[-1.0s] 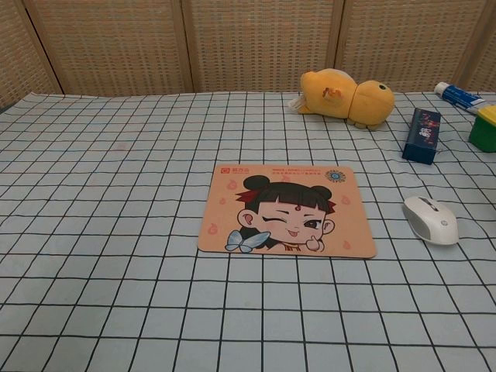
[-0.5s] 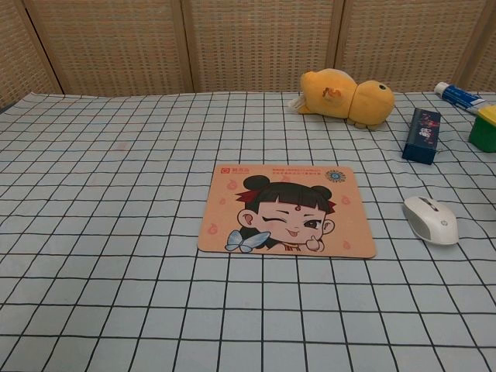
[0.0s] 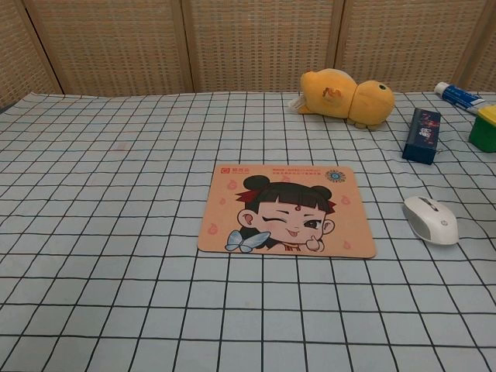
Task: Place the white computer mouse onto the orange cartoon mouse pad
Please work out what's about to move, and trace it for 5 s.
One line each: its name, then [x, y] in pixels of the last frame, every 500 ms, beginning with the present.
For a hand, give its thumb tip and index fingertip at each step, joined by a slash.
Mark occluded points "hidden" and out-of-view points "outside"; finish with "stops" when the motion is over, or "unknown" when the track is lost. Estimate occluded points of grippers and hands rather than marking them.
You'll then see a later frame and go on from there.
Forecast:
white computer mouse: [431, 220] [431, 220] [431, 220] [431, 220] [431, 220] [431, 220] [438, 221] [420, 198] [376, 178] [326, 182] [302, 192]
five-fingered robot hand: outside [494, 178]/[437, 143] [480, 214]/[414, 176] [474, 226]/[398, 185] [468, 236]/[395, 200] [461, 244]/[406, 218] [460, 246]/[420, 223] [443, 223]/[403, 202] [399, 202]/[359, 183] [349, 203]/[310, 188] [326, 211]/[286, 198]

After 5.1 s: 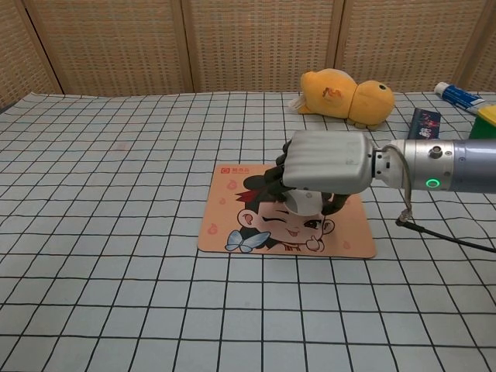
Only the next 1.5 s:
five-fingered robot hand: [322, 212]/[282, 200] [319, 219]/[281, 208] [317, 219]/[270, 212] [362, 178]/[311, 162]

